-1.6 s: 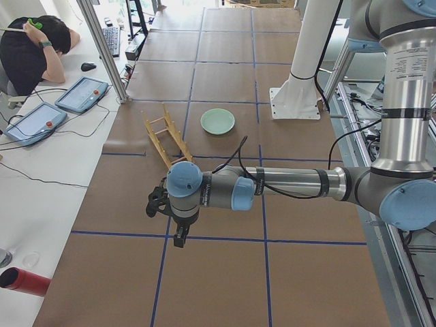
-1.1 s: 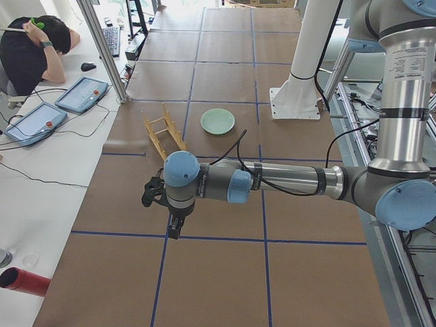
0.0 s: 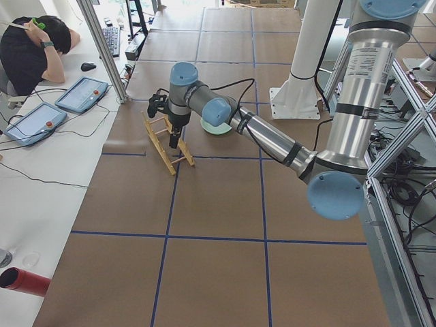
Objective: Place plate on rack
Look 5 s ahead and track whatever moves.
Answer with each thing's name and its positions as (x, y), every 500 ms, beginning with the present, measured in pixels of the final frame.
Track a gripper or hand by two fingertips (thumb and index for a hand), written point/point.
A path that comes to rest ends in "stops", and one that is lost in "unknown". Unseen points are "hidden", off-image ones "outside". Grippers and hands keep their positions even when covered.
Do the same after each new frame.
pale green plate: (217, 121) (217, 121) (217, 121) (217, 121) (217, 121) (216, 122) (209, 110) (195, 87) (182, 67) (166, 76) (153, 85)
black robot gripper: (172, 149)/(174, 146) (186, 134)/(187, 131) (199, 119)/(200, 117) (209, 110)/(209, 107) (211, 114)/(211, 111) (211, 112)/(211, 110) (205, 98)/(205, 96) (192, 73)/(193, 71) (180, 52)/(180, 50) (162, 65)/(163, 63) (148, 78)/(148, 76)
person's hand: (25, 28)/(32, 20) (23, 28)/(28, 21) (20, 29)/(24, 21) (19, 29)/(22, 21) (20, 29)/(23, 21) (20, 29)/(23, 21) (20, 29)/(22, 22) (18, 30)/(21, 22) (17, 31)/(19, 23) (20, 29)/(23, 22) (22, 28)/(25, 20)

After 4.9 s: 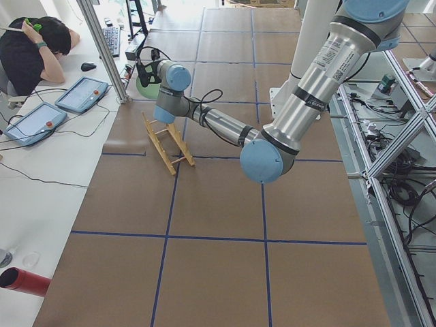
pale green plate: (153, 84) (152, 93) (151, 102) (152, 108) (154, 111) stops
black robot gripper: (148, 76)/(149, 74) (147, 86)/(148, 84) (147, 95)/(147, 93) (148, 101)/(149, 99) (151, 104)/(152, 102) (153, 108)/(153, 105) (157, 114)/(157, 110) (168, 160)/(170, 157) (173, 192)/(175, 189) (173, 216)/(175, 212) (173, 240)/(175, 236)

